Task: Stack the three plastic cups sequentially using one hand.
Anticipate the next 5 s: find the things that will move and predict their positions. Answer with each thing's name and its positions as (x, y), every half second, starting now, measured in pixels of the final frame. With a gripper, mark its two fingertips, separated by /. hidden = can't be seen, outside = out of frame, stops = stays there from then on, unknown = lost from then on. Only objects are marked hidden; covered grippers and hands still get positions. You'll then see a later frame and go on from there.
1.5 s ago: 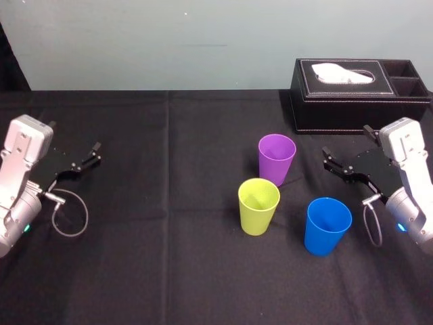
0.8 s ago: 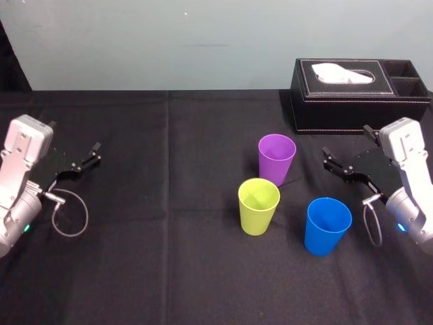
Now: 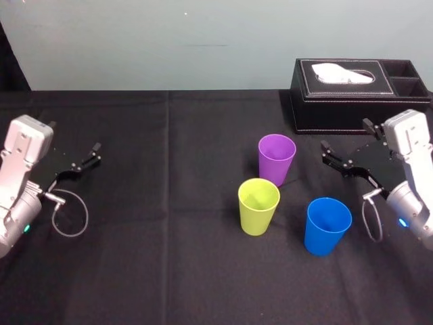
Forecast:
blue plastic cup: (327, 226) (327, 226) (327, 226) (327, 226) (327, 226) (327, 226) (327, 226) (328, 226) (328, 216) (321, 175) (300, 136)
robot's right gripper: (324, 142)/(362, 123) (345, 159)/(382, 138) (370, 216)/(402, 191) (356, 255)/(383, 227) (338, 257)/(366, 229) (319, 249)/(348, 223) (306, 238)/(337, 213) (303, 232)/(334, 209) (307, 228)/(330, 211) (302, 180)/(326, 163) (277, 135)/(301, 121)

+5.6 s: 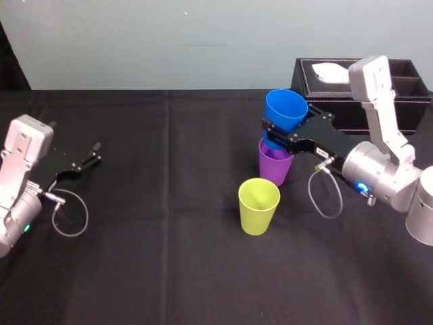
blue plastic cup: (284, 118) (284, 124) (283, 131) (280, 143) (277, 155) stops
robot's right gripper: (264, 120)/(288, 107) (264, 124)/(288, 112) (264, 132)/(287, 119) (260, 134)/(291, 117) (261, 133)/(294, 115) (289, 161)/(321, 139) (296, 225)/(324, 195) (276, 243)/(304, 212) (263, 234)/(293, 207) (251, 227)/(281, 202) (242, 214)/(273, 191)

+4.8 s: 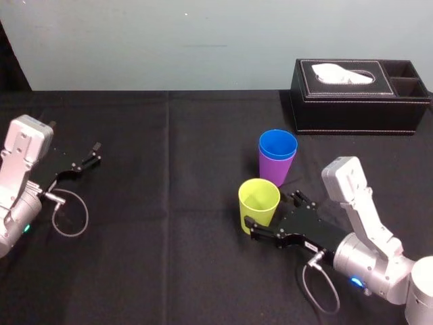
lime green plastic cup: (258, 206) (259, 204) (262, 202) (263, 184) (268, 143) (280, 109) (286, 113) (283, 119) (282, 123) (280, 132) (278, 143)
robot's right gripper: (245, 218)/(276, 194) (239, 211)/(271, 189) (242, 209)/(269, 190) (243, 205)/(267, 188) (246, 151)/(271, 132) (263, 107)/(289, 91) (268, 122)/(292, 106) (265, 126)/(289, 110) (264, 131)/(288, 115) (261, 133)/(293, 112) (267, 129)/(300, 109)

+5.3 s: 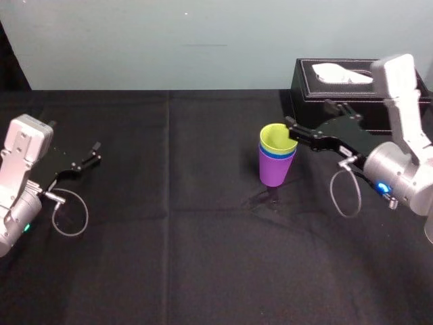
robot's right gripper: (288, 120)/(324, 105) (326, 127)/(366, 120) (329, 138)/(368, 131) stops

